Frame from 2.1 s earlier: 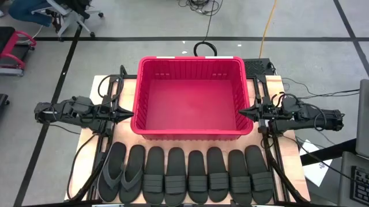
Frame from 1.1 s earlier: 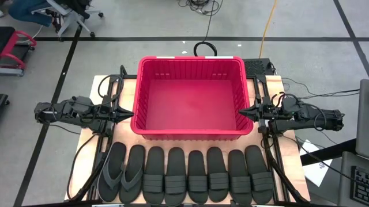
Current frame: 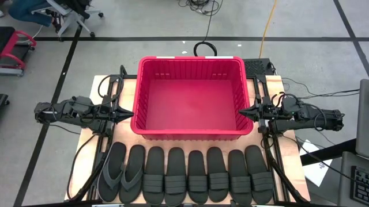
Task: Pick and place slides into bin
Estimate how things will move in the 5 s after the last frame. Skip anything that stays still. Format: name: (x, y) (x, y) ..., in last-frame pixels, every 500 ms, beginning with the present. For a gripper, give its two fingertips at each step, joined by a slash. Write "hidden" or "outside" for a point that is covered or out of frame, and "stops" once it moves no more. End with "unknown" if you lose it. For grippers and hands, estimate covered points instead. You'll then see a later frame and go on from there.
robot's right gripper: (239, 112)/(239, 112) (239, 112)/(239, 112) (236, 116)/(236, 115) (243, 109)/(242, 106) (261, 147)/(259, 145) (270, 165)/(269, 163) (269, 173)/(265, 167) (262, 179)/(258, 173) (261, 181)/(259, 177) (263, 183)/(263, 183) (267, 184)/(267, 184)

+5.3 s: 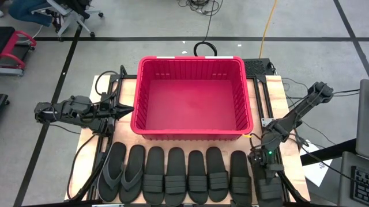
black slide sandal: (266, 181) (256, 156) (247, 116) (244, 85) (234, 83) (228, 88) (226, 94) (224, 99) (225, 102) (225, 104) (228, 109)
robot's right gripper: (269, 186)/(269, 186) (268, 190)/(268, 190) (246, 145)/(246, 145) (245, 85)/(245, 85) (229, 90)/(229, 90) (224, 103)/(224, 103) (221, 102)/(221, 102) (221, 102)/(221, 102) (224, 107)/(224, 107) (224, 107)/(224, 107) (227, 108)/(227, 108)

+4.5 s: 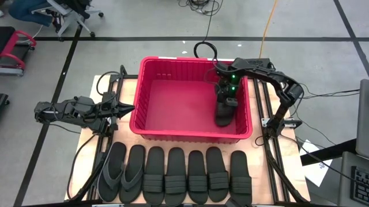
robot's right gripper: (224, 107)/(224, 107) (227, 108)/(227, 108) (226, 102)/(227, 99) (225, 101)/(225, 96) (225, 101)/(225, 95) (224, 94)/(224, 90) (228, 105)/(228, 105) (243, 139)/(243, 139) (256, 182)/(256, 182) (249, 188)/(248, 187) (244, 184)/(242, 176)

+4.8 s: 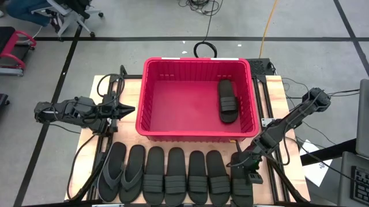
black slide sandal: (242, 181) (242, 181) (242, 181) (243, 188) (234, 157) (235, 92) (228, 71) (214, 89) (210, 100) stops
robot's right gripper: (246, 186)/(244, 179) (245, 188)/(243, 180) (244, 189)/(242, 185) (247, 195)/(247, 195) (243, 182)/(243, 182) (233, 86)/(233, 86) (230, 80)/(230, 80) (213, 98)/(213, 98) (212, 106)/(212, 106) (212, 104)/(211, 104) (212, 102)/(211, 100)

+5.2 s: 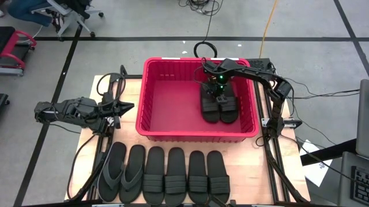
robot's right gripper: (212, 102)/(211, 99) (211, 96)/(210, 91) (197, 91)/(197, 91) (193, 104)/(193, 103) (202, 101)/(202, 101) (200, 98)/(200, 98) (203, 81)/(203, 81) (209, 77)/(209, 77) (206, 92)/(206, 92) (205, 115)/(205, 115) (220, 141)/(220, 141)

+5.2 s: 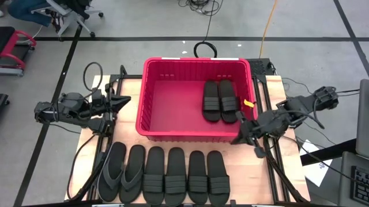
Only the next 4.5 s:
black slide sandal: (218, 178) (218, 178) (218, 178) (218, 178) (219, 179) (222, 181) (223, 176) (221, 155) (216, 120) (210, 85)
robot's left gripper: (132, 98)/(132, 99) (135, 99)/(135, 100) (140, 105)/(140, 106) stops
robot's right gripper: (232, 146)/(232, 146) (240, 169)/(240, 169) (225, 176)/(225, 175) (224, 185)/(222, 177) (226, 190)/(224, 181) (225, 191)/(224, 190) (229, 187)/(229, 186) (223, 160)/(223, 159) (221, 122)/(221, 122) (211, 96)/(211, 96)

